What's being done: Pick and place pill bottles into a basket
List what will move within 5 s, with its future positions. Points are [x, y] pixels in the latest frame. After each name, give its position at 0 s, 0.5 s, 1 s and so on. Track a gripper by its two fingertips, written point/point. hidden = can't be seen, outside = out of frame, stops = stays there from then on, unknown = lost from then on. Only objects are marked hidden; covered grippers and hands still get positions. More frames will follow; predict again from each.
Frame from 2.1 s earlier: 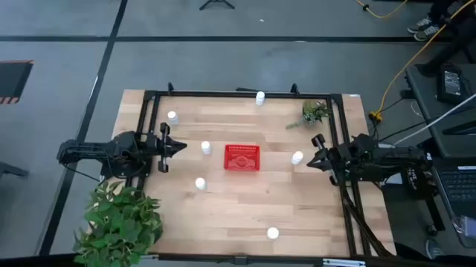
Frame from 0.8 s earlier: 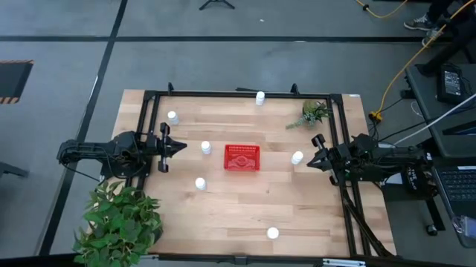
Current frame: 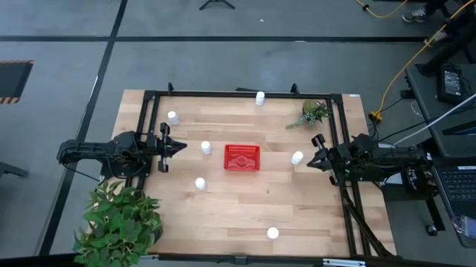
robot's left gripper: [187, 145]/[187, 146] [187, 146]/[187, 146] [187, 145]/[187, 146] [187, 146]/[187, 146] [187, 145]/[187, 146] [187, 146]/[187, 146] [187, 144]/[187, 145] [187, 143]/[187, 143] [193, 140]/[193, 140] [197, 142]/[197, 142] [198, 143]/[198, 143]
robot's right gripper: [308, 166]/[307, 165] [308, 166]/[307, 165] [308, 166]/[307, 165] [308, 166]/[307, 165] [308, 166]/[307, 165] [308, 166]/[307, 165] [308, 166]/[307, 165] [298, 154]/[298, 153] [298, 138]/[298, 137] [294, 138]/[294, 137] [297, 147]/[297, 147]

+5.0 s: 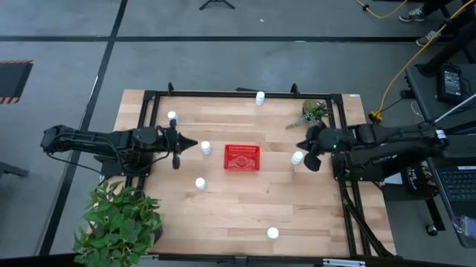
robot's right gripper: [298, 147]/[298, 147] [307, 152]/[307, 152] [306, 154]/[306, 153] [304, 156]/[308, 151] [302, 162]/[310, 153] [298, 163]/[307, 155] [296, 160]/[305, 152] stops

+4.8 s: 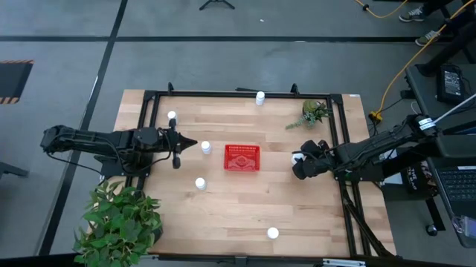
white pill bottle: [297, 158] [297, 158] [296, 158] [292, 157] [286, 154] [273, 153] [258, 154] [256, 142] [254, 146] [252, 152] [252, 151]
robot's right gripper: [296, 160]/[302, 153] [294, 159]/[301, 153] [295, 158]/[299, 154] [290, 158]/[294, 153] [282, 157]/[286, 150] [274, 155]/[277, 148] [259, 156]/[260, 148] [256, 144]/[257, 137] [253, 145]/[253, 138] [252, 154]/[253, 148] [252, 154]/[252, 147]

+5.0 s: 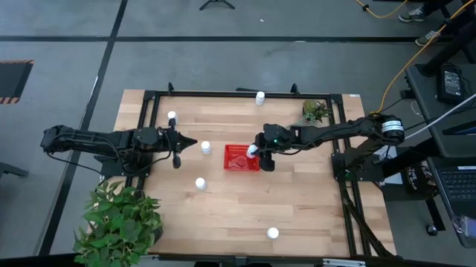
robot's left gripper: [198, 142]/[198, 142] [198, 141]/[198, 142] [198, 142]/[198, 142] [198, 141]/[198, 142] [198, 141]/[198, 142] [197, 141]/[198, 142] [197, 137]/[197, 142] [195, 134]/[197, 144] [196, 133]/[198, 144] [203, 136]/[206, 146] [202, 138]/[206, 149]
robot's right gripper: [252, 154]/[252, 147] [251, 155]/[252, 148] [251, 155]/[252, 148] [251, 155]/[252, 148] [250, 156]/[252, 146] [250, 140]/[251, 130] [255, 133]/[255, 133] [258, 134]/[258, 134] [263, 135]/[263, 134] stops

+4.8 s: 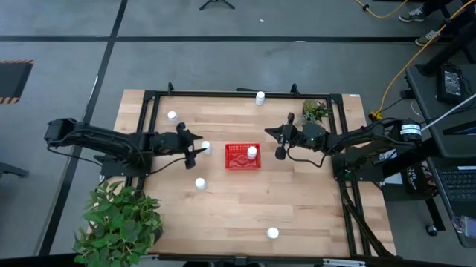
white pill bottle: [206, 148] [206, 148] [206, 148] [206, 147] [205, 147] [207, 147] [207, 145] [220, 143] [233, 144] [239, 149] [240, 150]
robot's left gripper: [203, 139]/[206, 149] [202, 140]/[206, 151] [205, 141]/[208, 153] [207, 140]/[210, 151] [208, 142]/[209, 149] [211, 145]/[211, 152] [211, 141]/[211, 149] [221, 140]/[221, 148] [238, 139]/[237, 147] [243, 144]/[242, 151] [243, 146]/[243, 153]

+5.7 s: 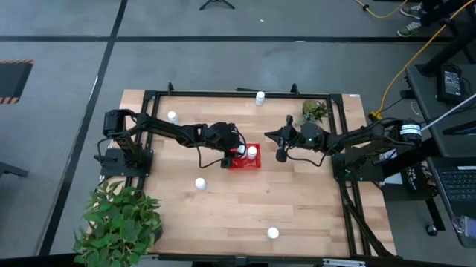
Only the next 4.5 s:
robot's left gripper: [244, 146]/[244, 153] [244, 147]/[244, 154] [245, 148]/[244, 155] [245, 146]/[244, 154] [245, 146]/[244, 154] [245, 145]/[245, 154] [245, 145]/[245, 154] [242, 140]/[242, 149] [225, 130]/[227, 138] [207, 120]/[210, 127]

